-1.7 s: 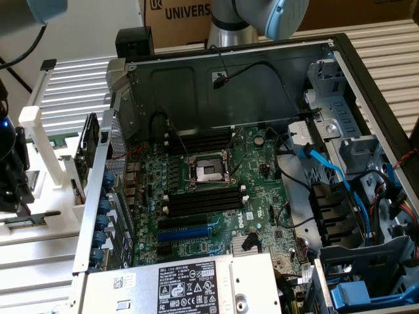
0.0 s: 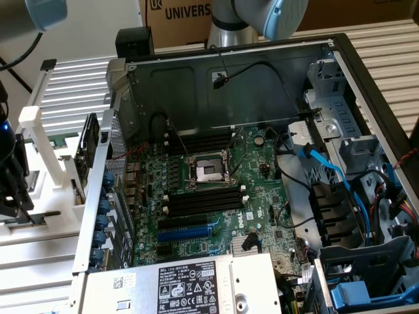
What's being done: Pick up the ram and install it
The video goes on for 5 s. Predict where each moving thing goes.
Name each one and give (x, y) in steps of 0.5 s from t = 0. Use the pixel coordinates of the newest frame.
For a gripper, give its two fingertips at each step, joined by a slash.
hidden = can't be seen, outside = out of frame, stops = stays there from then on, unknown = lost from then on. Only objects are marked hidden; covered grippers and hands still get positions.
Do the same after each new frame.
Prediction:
black robot gripper: (24, 223)/(27, 209) (26, 223)/(30, 209) (27, 223)/(31, 209) (27, 225)/(31, 211) (28, 225)/(32, 212) (29, 225)/(32, 213) (29, 224)/(32, 214) stops

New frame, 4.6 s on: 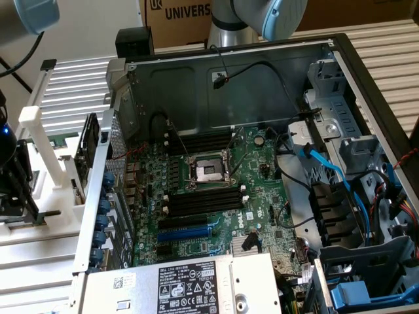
green RAM stick: (27, 218) (27, 218) (27, 218) (27, 218) (27, 217) (27, 216) (27, 215) (24, 209) (21, 204) (17, 196) (12, 188)
black robot gripper: (30, 222)/(31, 217) (30, 222)/(31, 217) (30, 222)/(31, 217) (30, 222)/(31, 218) (29, 221)/(31, 217) (29, 220)/(30, 216) (29, 219)/(30, 215) (25, 212)/(26, 208) (21, 204)/(22, 201) (17, 196)/(18, 192) (11, 187)/(13, 183)

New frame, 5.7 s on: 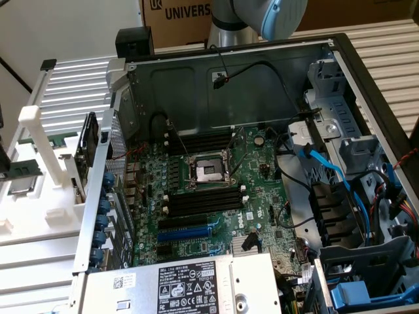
green RAM stick: (5, 173) (3, 157) (2, 140) (1, 124) (1, 117) (2, 116) (14, 104) (27, 95) (47, 89) (62, 86) (73, 84)
black robot gripper: (3, 171)/(4, 167) (2, 155)/(3, 151) (1, 138)/(2, 135) (0, 122)/(0, 118) (1, 115)/(2, 112) (3, 114)/(5, 111) (18, 102)/(20, 99) (34, 92)/(36, 88) (54, 86)/(56, 83) (69, 83)/(70, 79) (81, 81)/(82, 78)

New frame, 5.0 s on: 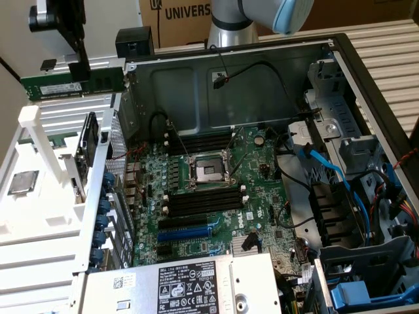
green RAM stick: (73, 84) (91, 82) (108, 79) (125, 77) (142, 75) (158, 73) (169, 71) (175, 69) (181, 66) (185, 65) (186, 68)
black robot gripper: (81, 81)/(82, 78) (98, 78)/(99, 75) (115, 76)/(117, 72) (132, 73)/(134, 70) (150, 71)/(151, 68) (166, 69)/(167, 66) (176, 67)/(177, 64) (182, 65)/(183, 62) (188, 63)/(189, 60) (193, 62)/(194, 59) (193, 65)/(194, 61)

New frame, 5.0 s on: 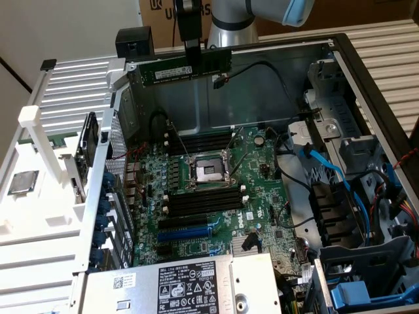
green RAM stick: (186, 68) (186, 69) (186, 72) (185, 77) (185, 79) (187, 82) (190, 85) (191, 91) (192, 96) (193, 103) (194, 110)
black robot gripper: (193, 65)/(194, 61) (193, 66)/(194, 63) (193, 69)/(194, 66) (193, 74)/(194, 71) (193, 76)/(194, 73) (195, 79)/(196, 76) (198, 82)/(199, 79) (199, 88)/(200, 85) (200, 94)/(201, 91) (201, 102)/(202, 99) (203, 109)/(203, 106)

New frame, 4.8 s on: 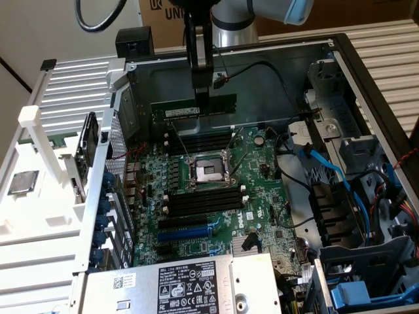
green RAM stick: (194, 108) (195, 114) (196, 120) (197, 127) (198, 135) (199, 141) (200, 145) (201, 149) (202, 152) (203, 156) (204, 158)
black robot gripper: (202, 107)/(203, 103) (203, 113)/(204, 109) (204, 119)/(205, 116) (205, 126)/(206, 123) (206, 134)/(206, 131) (207, 140)/(207, 137) (208, 144)/(208, 141) (209, 147)/(209, 144) (210, 151)/(210, 148) (211, 155)/(211, 151) (211, 157)/(211, 154)

